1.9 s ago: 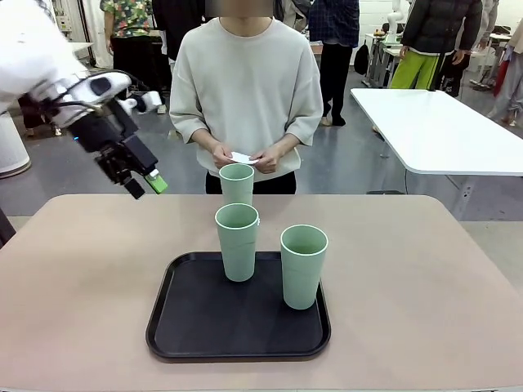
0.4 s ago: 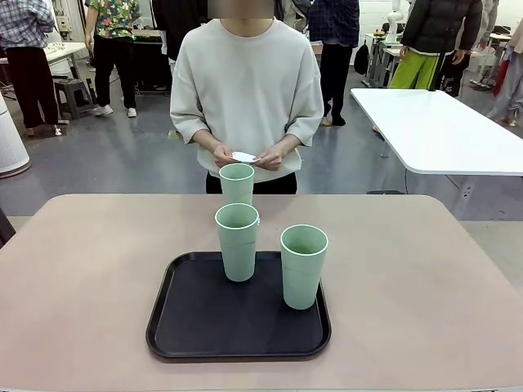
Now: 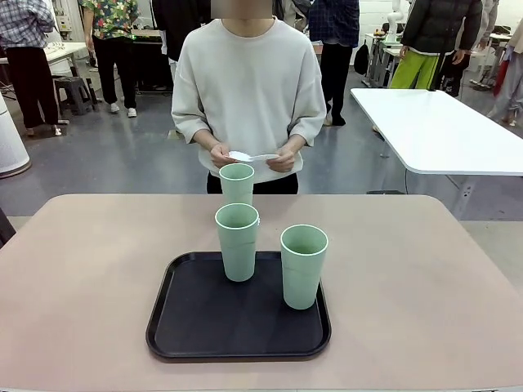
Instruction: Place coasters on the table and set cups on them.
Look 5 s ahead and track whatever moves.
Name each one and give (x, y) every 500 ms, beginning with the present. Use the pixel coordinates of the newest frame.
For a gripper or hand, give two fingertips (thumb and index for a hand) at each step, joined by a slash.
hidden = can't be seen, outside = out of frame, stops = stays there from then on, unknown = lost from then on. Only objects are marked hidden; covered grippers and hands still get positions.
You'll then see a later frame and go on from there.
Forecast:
white paper coaster: (264, 158) (353, 186) (382, 222) (386, 229) stops
white paper coaster: (239, 156) (237, 155) (232, 157) (230, 157) (229, 158) (216, 158) (210, 159) (212, 159) (225, 159) (234, 159) (237, 158)
hand on the left: (229, 154)/(235, 160) (226, 154)/(234, 159) (222, 155)/(229, 162) (220, 156)/(227, 163) (219, 158)/(227, 164) (208, 158)/(216, 165) (202, 160)/(210, 166) (203, 160)/(211, 166) (215, 160)/(222, 165) (225, 159)/(230, 165) (230, 158)/(233, 164)
hand on the right: (275, 154)/(267, 162) (364, 182)/(370, 185) (386, 220)/(395, 215) (339, 202)/(346, 201) (275, 170)/(277, 176) (226, 158)/(224, 163) (218, 159)/(217, 164) (219, 158)/(219, 164) (233, 156)/(234, 163) (242, 155)/(244, 162) (244, 156)/(246, 163)
robot's right gripper: outside outside outside outside outside (518, 224)/(490, 199) (450, 261)/(434, 266) (457, 263)/(442, 271) (418, 233)/(414, 252) (368, 214)/(382, 233) (375, 219)/(396, 237)

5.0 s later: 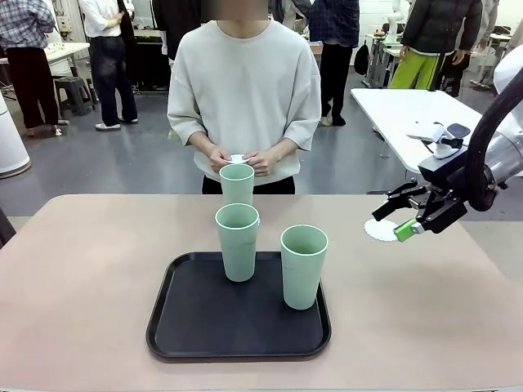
robot's right gripper: (375, 219)/(396, 237) (372, 208)/(391, 235) (373, 256)/(397, 289) (368, 247)/(384, 280) (347, 259)/(362, 292) (344, 259)/(357, 291) (337, 251)/(346, 282) (329, 248)/(335, 277) (318, 251)/(325, 280) (311, 259)/(319, 288) (301, 260)/(308, 289)

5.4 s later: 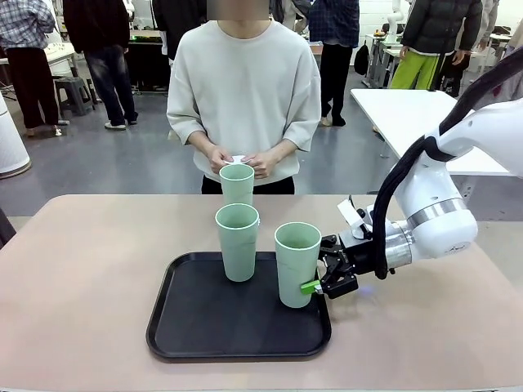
green plastic cup: (297, 264) (297, 265) (297, 265) (295, 266) (316, 222) (333, 177) (343, 169) (399, 109) (404, 111) (404, 116) (415, 159)
robot's right gripper: (293, 261)/(300, 289) (290, 263)/(298, 292) (283, 268)/(288, 288) (281, 265)/(289, 290) (302, 222)/(309, 245) (316, 176)/(322, 195) (325, 167)/(329, 185) (389, 114)/(384, 125) (395, 117)/(390, 127) (392, 127)/(392, 136) (404, 168)/(406, 177)

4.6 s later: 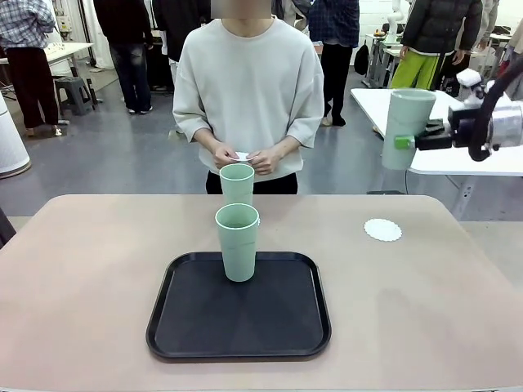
green plastic cup: (406, 128) (417, 167) (410, 184) (404, 189) (399, 193) (393, 198) (391, 198) (392, 199) (392, 201) stops
robot's right gripper: (395, 137)/(396, 146) (405, 171)/(406, 181) (398, 186)/(399, 198) (387, 195)/(389, 207) (386, 197)/(387, 210) (382, 199)/(384, 212) (379, 199)/(382, 212) (380, 200)/(384, 212) (380, 203)/(384, 216) stops

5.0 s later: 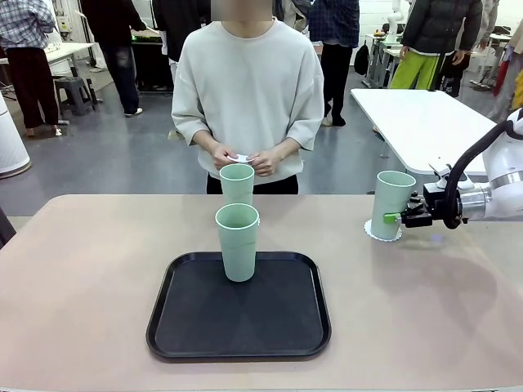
robot's right gripper: (380, 204)/(386, 219) (381, 206)/(387, 221) (382, 206)/(388, 222) (386, 210)/(394, 227) (398, 207)/(405, 224) (430, 199)/(433, 215) (445, 191)/(453, 216) (458, 168)/(444, 198) (472, 179)/(455, 207) (467, 179)/(450, 208) (467, 179)/(450, 208)

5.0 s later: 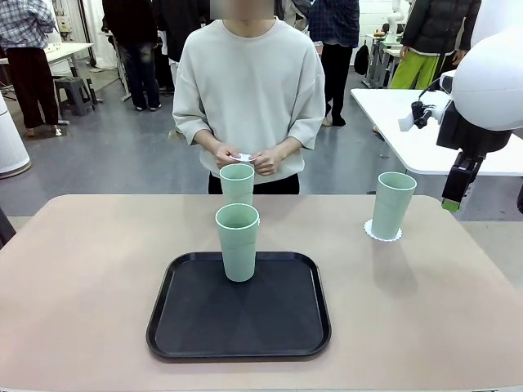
white paper coaster: (244, 158) (244, 158) (243, 159) (238, 160) (234, 161) (193, 184) (144, 211) (94, 238) stops
hand on the left: (239, 156)/(239, 162) (239, 156)/(239, 162) (238, 157)/(238, 163) (230, 158)/(233, 164) (223, 159)/(227, 165) (184, 179)/(184, 181) (136, 204)/(131, 202) (89, 229)/(78, 222) (218, 175)/(217, 179) (225, 177)/(222, 185) (225, 177)/(222, 185)
hand on the right: (249, 157)/(252, 163) (249, 157)/(252, 163) (250, 158)/(252, 163) (250, 158)/(251, 163) (249, 159)/(250, 164) (251, 159)/(251, 164) (253, 159)/(252, 163) (256, 159)/(254, 163) (244, 161)/(249, 168) (248, 171)/(250, 181) (248, 172)/(250, 182)
robot's left gripper: outside outside outside outside outside outside outside outside outside outside (18, 167)/(20, 194)
robot's right gripper: (467, 179)/(450, 208) (471, 186)/(450, 206) (509, 184)/(496, 164) outside outside outside outside stops

